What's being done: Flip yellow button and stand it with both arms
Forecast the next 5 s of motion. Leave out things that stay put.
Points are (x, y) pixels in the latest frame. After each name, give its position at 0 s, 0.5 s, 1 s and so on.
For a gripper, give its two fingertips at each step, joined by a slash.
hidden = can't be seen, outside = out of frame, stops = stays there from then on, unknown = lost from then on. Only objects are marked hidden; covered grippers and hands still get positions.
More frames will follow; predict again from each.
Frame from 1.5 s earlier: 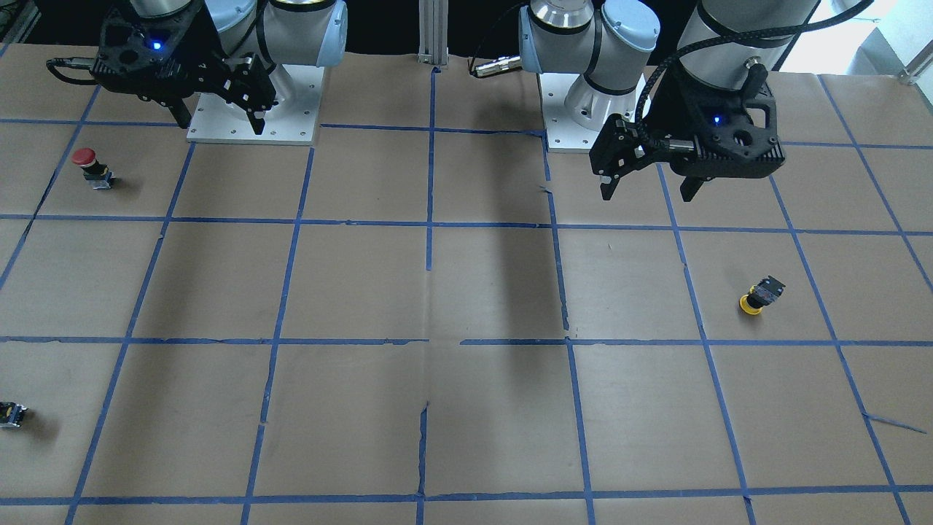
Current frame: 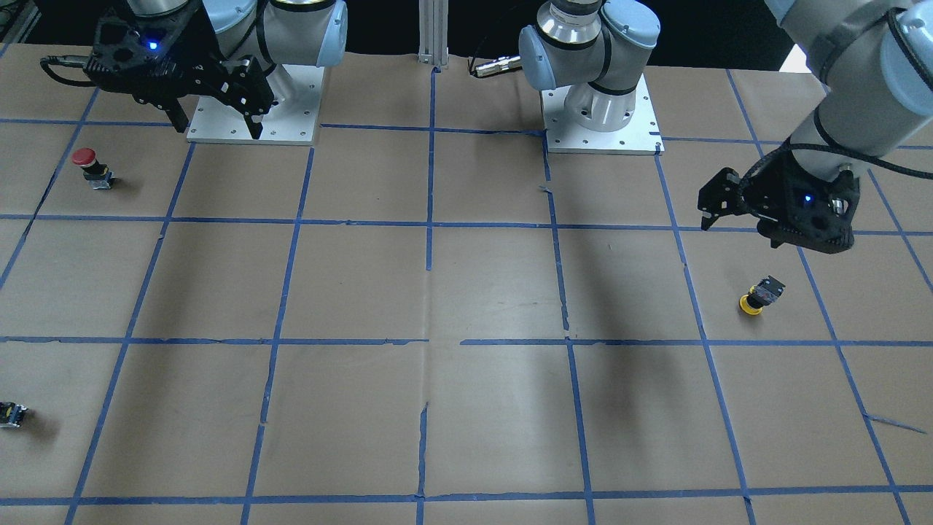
yellow push button: (761, 296) (761, 296) (761, 296) (761, 296) (761, 296) (761, 296) (761, 296) (761, 296) (763, 302) (711, 294) (620, 276)
robot's left gripper: (774, 248)/(712, 231) (809, 270)/(754, 247) (820, 286)/(771, 261) (805, 292)/(757, 267) (790, 300)/(743, 274) (787, 307)/(740, 280) (782, 307)/(741, 283) (779, 304)/(748, 286) (776, 305)/(755, 293) (753, 305)/(732, 292) (651, 289)/(638, 275)
robot's right gripper: (252, 132)/(184, 126) (253, 135)/(185, 129) (252, 139)/(184, 132) (250, 144)/(181, 137) (250, 147)/(181, 140) (251, 149)/(183, 142) (242, 157)/(173, 150) (245, 153)/(176, 146) (247, 139)/(177, 133) (246, 130)/(176, 124) (268, 129)/(206, 120)

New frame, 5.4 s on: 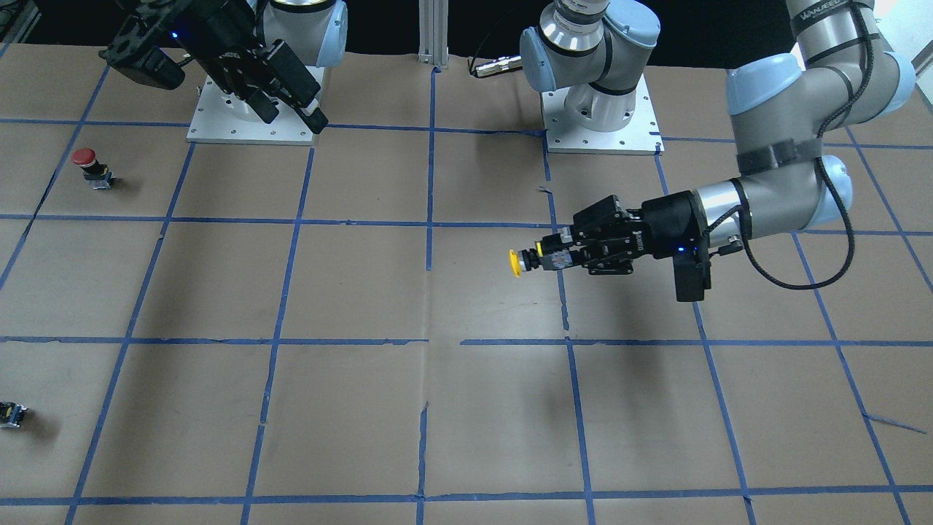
yellow push button: (541, 260) (502, 227) (463, 195) (441, 173) (436, 166) stops
robot's left gripper: (547, 261)/(540, 245) (480, 219)/(477, 199) (460, 192)/(459, 170) (444, 173)/(442, 150) stops
robot's right gripper: (315, 127)/(270, 117) (350, 117)/(322, 104) (346, 131)/(331, 117) (349, 175)/(346, 153) (379, 174)/(371, 150) (389, 176)/(379, 151) (403, 170)/(391, 146) (407, 167)/(396, 146) (417, 160)/(409, 147) stops

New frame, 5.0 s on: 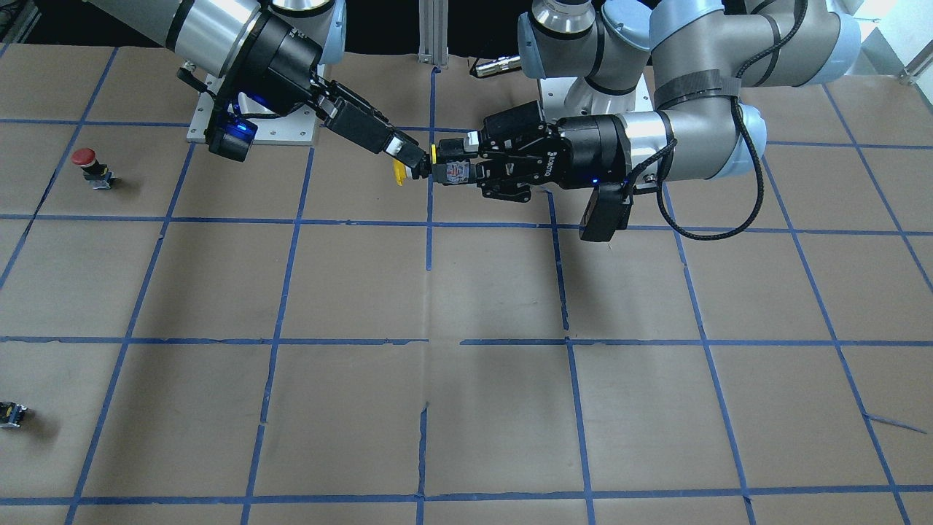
yellow push button: (434, 168) (434, 168) (434, 168) (434, 168) (434, 168) (434, 166) (434, 165) (416, 171) (336, 203) (257, 235) (191, 250)
robot's left gripper: (438, 171)/(437, 149) (438, 172)/(437, 149) (438, 173)/(437, 150) (438, 173)/(437, 150) (439, 172)/(437, 150) (439, 172)/(437, 149) (439, 172)/(438, 148) (447, 182)/(446, 134) (477, 214)/(457, 165) (570, 266)/(523, 239) (674, 257)/(610, 247)
robot's right gripper: (415, 159)/(410, 151) (413, 161)/(407, 152) (406, 163)/(395, 141) (406, 166)/(395, 143) (409, 170)/(400, 150) (413, 166)/(407, 154) (414, 165)/(409, 154) (405, 170)/(400, 159) (335, 196)/(335, 185) (240, 246)/(235, 234) (171, 244)/(157, 232)

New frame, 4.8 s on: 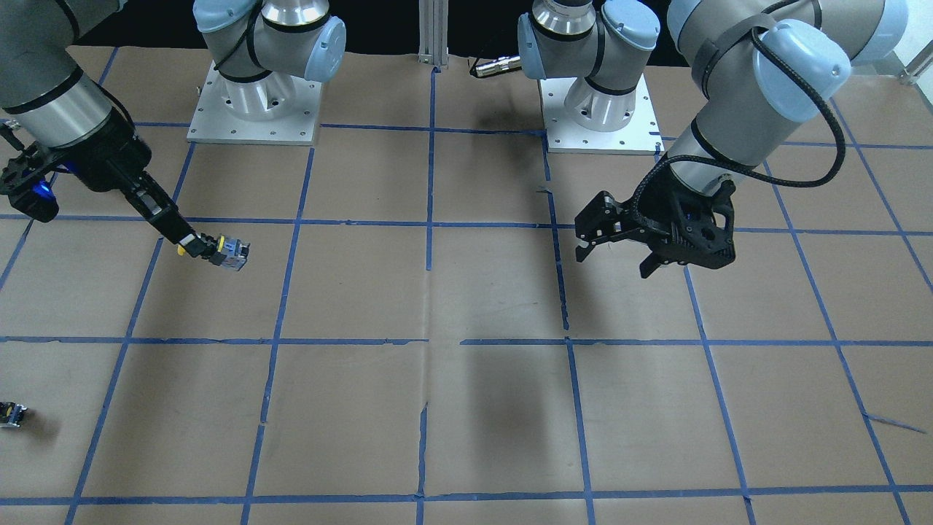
yellow push button: (216, 251) (166, 249) (116, 247) (76, 250) (64, 263) stops
robot's left gripper: (634, 272)/(576, 256) (689, 234)/(622, 227) (696, 210)/(624, 207) (703, 183)/(629, 183) (704, 161)/(630, 164) (700, 158)/(627, 160) (700, 156)/(627, 158) (706, 153)/(632, 155) stops
robot's right gripper: (201, 248)/(191, 235) (153, 240)/(134, 233) (105, 239)/(78, 242) (76, 238)/(47, 250) (66, 252)/(43, 268) (53, 251)/(33, 268) (49, 252)/(30, 269) (56, 256)/(39, 273) (63, 251)/(35, 278) (61, 237)/(15, 275) (56, 198)/outside

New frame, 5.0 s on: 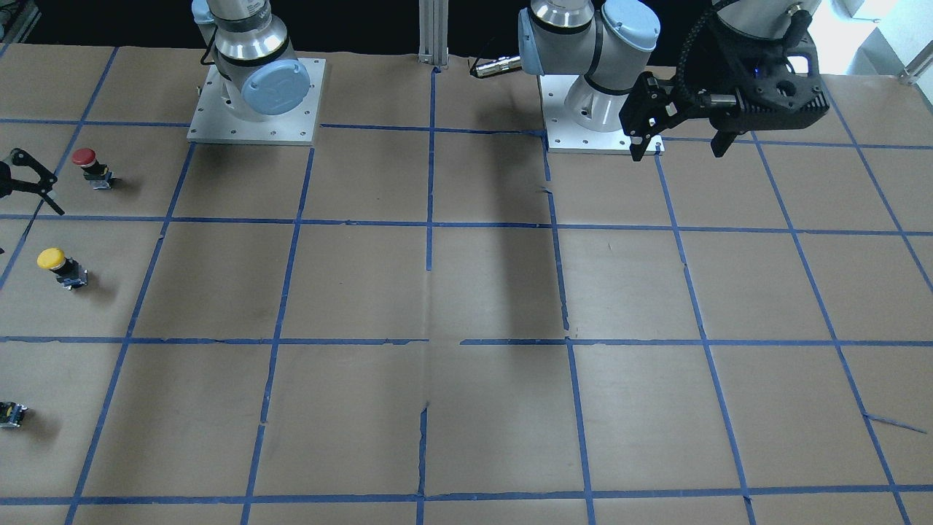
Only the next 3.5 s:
robot's right gripper: (56, 196)/outside (85, 187)/(23, 202) (111, 183)/(53, 184) (158, 173)/(101, 165) (238, 150)/(181, 134) (277, 148)/(217, 132) (264, 141)/(204, 122) (239, 134)/(178, 113)

